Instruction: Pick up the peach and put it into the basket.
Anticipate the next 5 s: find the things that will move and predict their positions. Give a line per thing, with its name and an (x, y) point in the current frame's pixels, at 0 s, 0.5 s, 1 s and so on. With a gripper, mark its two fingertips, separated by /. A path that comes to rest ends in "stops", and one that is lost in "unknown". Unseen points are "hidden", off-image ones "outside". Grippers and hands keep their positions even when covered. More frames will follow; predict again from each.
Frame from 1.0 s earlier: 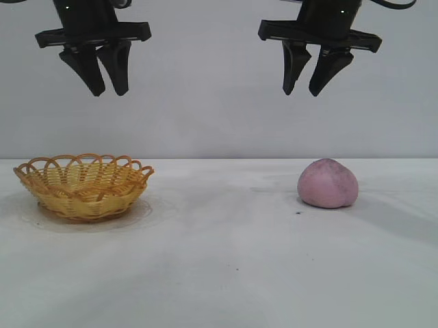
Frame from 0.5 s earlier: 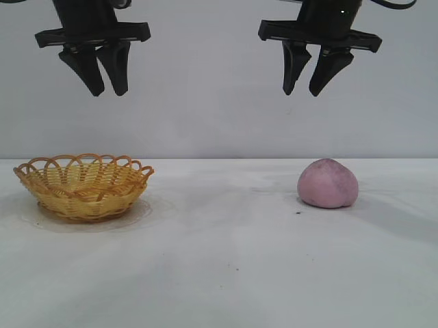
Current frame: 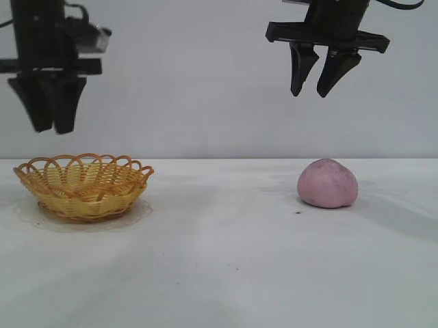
yellow wicker basket: (84, 188) (87, 186) (161, 151) (191, 160) (200, 194) (198, 204) stops
left gripper: (41, 131)/(64, 133) (46, 185)/(66, 185) (101, 161)/(110, 155) (122, 182)/(131, 170) (116, 213)/(140, 192) (83, 202)/(125, 176) (39, 157)/(81, 138) (14, 132)/(57, 117) outside outside outside
right gripper: (295, 96)/(322, 96) (297, 97)/(325, 99) (302, 101)/(330, 101) (304, 102)/(332, 102) (304, 102)/(331, 102) (304, 102)/(331, 102) (303, 102)/(331, 102) (302, 102)/(330, 102) (302, 101)/(330, 102) (302, 102)/(330, 102) (303, 105)/(332, 105)

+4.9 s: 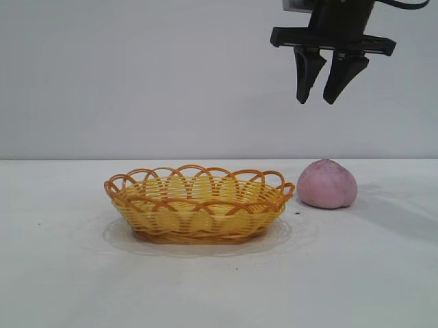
pink peach: (327, 184) (327, 184) (325, 187) (293, 92) (201, 132) (211, 187) (217, 191) stops
right gripper: (302, 103)/(331, 104) (308, 109)/(336, 109) (321, 171)/(350, 171) (286, 78)/(302, 72) (193, 113)/(214, 105) (194, 156)/(224, 154) (211, 112)/(265, 121) (314, 110)/(366, 112) (379, 69)/(432, 66) outside outside

